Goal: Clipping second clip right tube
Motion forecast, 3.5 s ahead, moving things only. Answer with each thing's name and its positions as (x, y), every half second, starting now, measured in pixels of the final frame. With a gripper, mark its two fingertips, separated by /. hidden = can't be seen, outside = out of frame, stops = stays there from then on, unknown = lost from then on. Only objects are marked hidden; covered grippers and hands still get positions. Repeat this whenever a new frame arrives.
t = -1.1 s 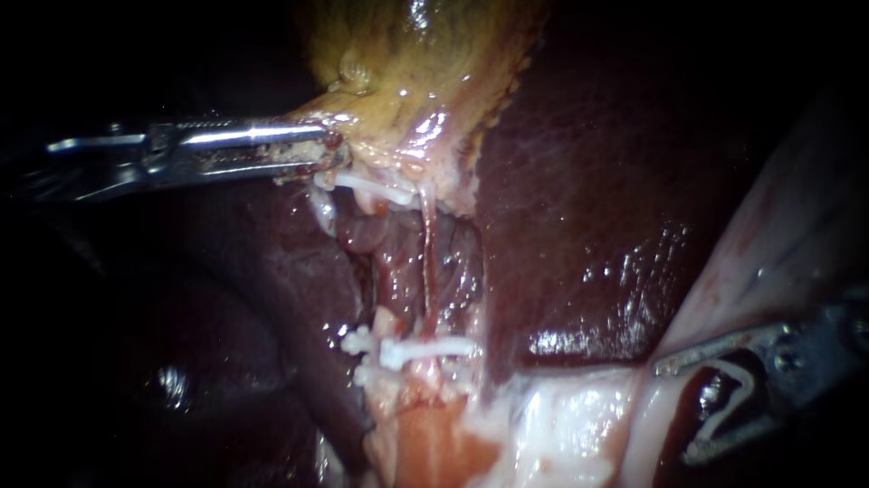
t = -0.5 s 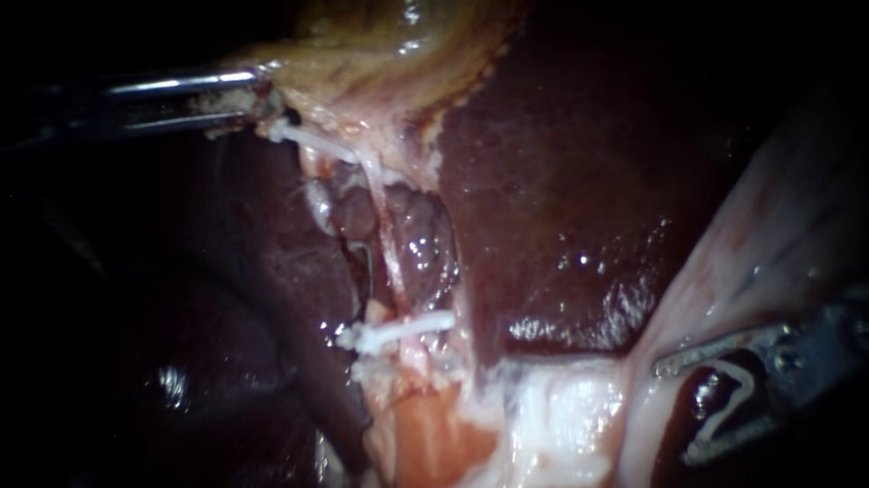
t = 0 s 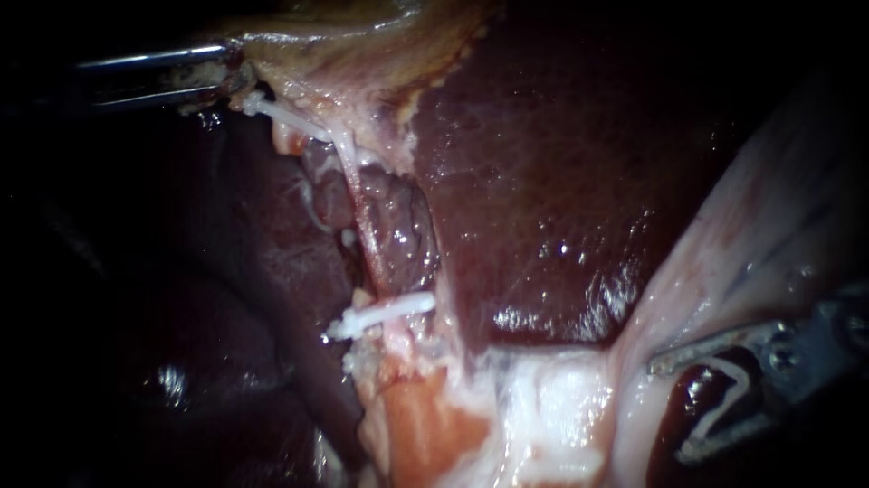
white surgical clip: (717, 401) (613, 336) (495, 300) (415, 288) (382, 303) (362, 345) (371, 340) (380, 334)
right gripper: (649, 365)/(682, 458) (549, 307)/(561, 399) (447, 273)/(437, 355) (374, 266)/(356, 338) (333, 282)/(320, 350) (300, 329)/(296, 397) (306, 338)/(305, 385) (312, 348)/(313, 373)

